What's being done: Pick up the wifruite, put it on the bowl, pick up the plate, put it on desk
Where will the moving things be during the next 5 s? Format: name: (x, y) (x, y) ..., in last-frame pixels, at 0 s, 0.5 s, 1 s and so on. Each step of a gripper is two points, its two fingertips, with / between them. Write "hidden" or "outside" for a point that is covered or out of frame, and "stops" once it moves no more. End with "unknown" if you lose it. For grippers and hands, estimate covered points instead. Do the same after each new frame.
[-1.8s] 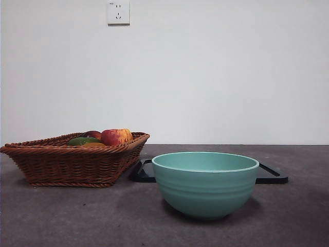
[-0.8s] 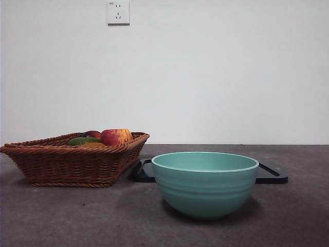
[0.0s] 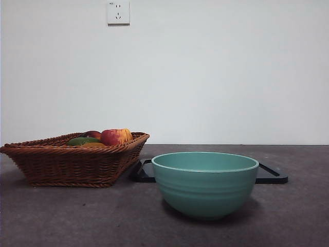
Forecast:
orange-brown round fruit: (93, 156) (93, 156) (93, 156) (93, 156) (93, 156) (93, 156) (92, 156) (121, 105) (168, 116) (202, 170) (207, 183)
left gripper: outside outside outside outside outside (59, 111)/(100, 102) (72, 151)/(108, 147) (102, 103)/(140, 100) (150, 113)/(189, 114) (185, 168)/(224, 170) (189, 149)/(233, 143)
right gripper: outside outside outside (309, 9)/(328, 46) (309, 9)/(328, 46) (309, 9)/(328, 46) (309, 9)/(328, 47) (314, 14)/(328, 51) (316, 17)/(328, 54) stops

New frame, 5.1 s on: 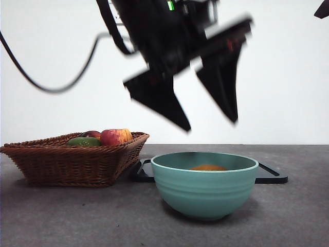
orange-brown round fruit: (208, 184) (208, 184) (208, 184) (208, 184) (208, 184) (209, 184) (210, 184) (208, 167) (202, 126) (203, 128) (204, 149)
teal bowl: (205, 185) (205, 185) (205, 185) (205, 185) (205, 185) (206, 185) (207, 185) (205, 167) (198, 127) (199, 129) (200, 149)
left gripper: (189, 131)/(235, 122) (122, 12)/(162, 0) outside (33, 37)/(46, 0) stops
right gripper: (316, 17)/(328, 54) (316, 17)/(328, 54) (316, 17)/(328, 54) (308, 15)/(325, 54) (278, 31)/(310, 73) (260, 117)/(295, 136) (247, 153)/(265, 160) (237, 155)/(246, 155) (228, 116)/(235, 118) (223, 119)/(228, 121) (223, 141)/(229, 142)

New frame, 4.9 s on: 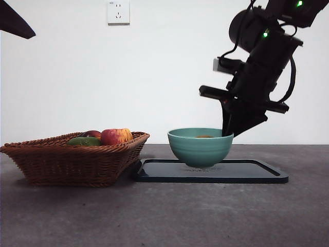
orange-brown round fruit: (205, 147) (204, 155) stops
teal bowl: (200, 147) (200, 155) stops
left gripper: (34, 37)/(47, 0) (34, 37)/(47, 0) (34, 37)/(47, 0) (34, 37)/(47, 0) (34, 37)/(47, 0) (34, 37)/(47, 0) (34, 37)/(47, 0) (34, 37)/(47, 0) (34, 37)/(47, 0) (62, 24)/(80, 0) (138, 50)/(167, 23)
right gripper: (223, 139)/(229, 139) (223, 147)/(229, 147) (218, 143)/(234, 145) (226, 99)/(246, 104) (256, 45)/(278, 54) (289, 24)/(312, 38) (312, 31)/(328, 45) (317, 20)/(328, 38) (318, 20)/(328, 38) (317, 18)/(328, 37) (316, 9)/(328, 32)

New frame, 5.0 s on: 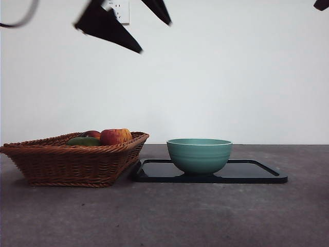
orange-brown round fruit: (204, 157) (204, 157) hidden hidden hidden (183, 49) hidden (71, 124) (78, 156) stops
left gripper: (141, 51)/(171, 24) (172, 104)/(200, 94) (189, 138)/(213, 134) (195, 155)/(216, 152) (190, 123)/(209, 119) (172, 44)/(196, 40) outside (59, 118)/(86, 118) (65, 138)/(94, 133) (54, 80)/(86, 59) (35, 37)/(63, 3)
right gripper: (316, 9)/(328, 32) (321, 7)/(328, 31) (324, 7)/(328, 31) (325, 7)/(328, 32) (325, 8)/(328, 32) (324, 7)/(328, 32) (321, 6)/(328, 32) (320, 5)/(328, 31) stops

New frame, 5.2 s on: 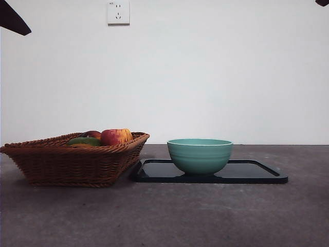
teal bowl: (200, 156) (200, 156) (200, 156) (200, 156) (200, 156) (200, 155) (203, 105) (212, 119) (205, 182) stops
left gripper: (29, 33)/(52, 0) (29, 33)/(52, 0) (29, 33)/(52, 0) (27, 34)/(49, 0) (27, 34)/(49, 0) (27, 35)/(49, 0) (24, 36)/(46, 0) (23, 37)/(44, 0) stops
right gripper: (318, 4)/(328, 30) (309, 4)/(327, 30) (245, 49)/(273, 64) (215, 124)/(239, 131) (220, 148)/(233, 149) (223, 145)/(228, 145) (228, 92)/(234, 93) (239, 99)/(246, 100) (234, 164)/(242, 166) (223, 163)/(257, 167) (233, 72)/(265, 88)

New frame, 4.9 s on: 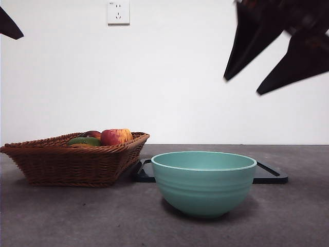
left gripper: (21, 38)/(42, 0) (21, 38)/(42, 0) (28, 25)/(37, 10) (30, 20)/(35, 14) outside outside outside outside outside outside outside
right gripper: (226, 80)/(259, 94) (259, 41)/(290, 68) (282, 47)/(294, 58) (286, 51)/(293, 56) stops

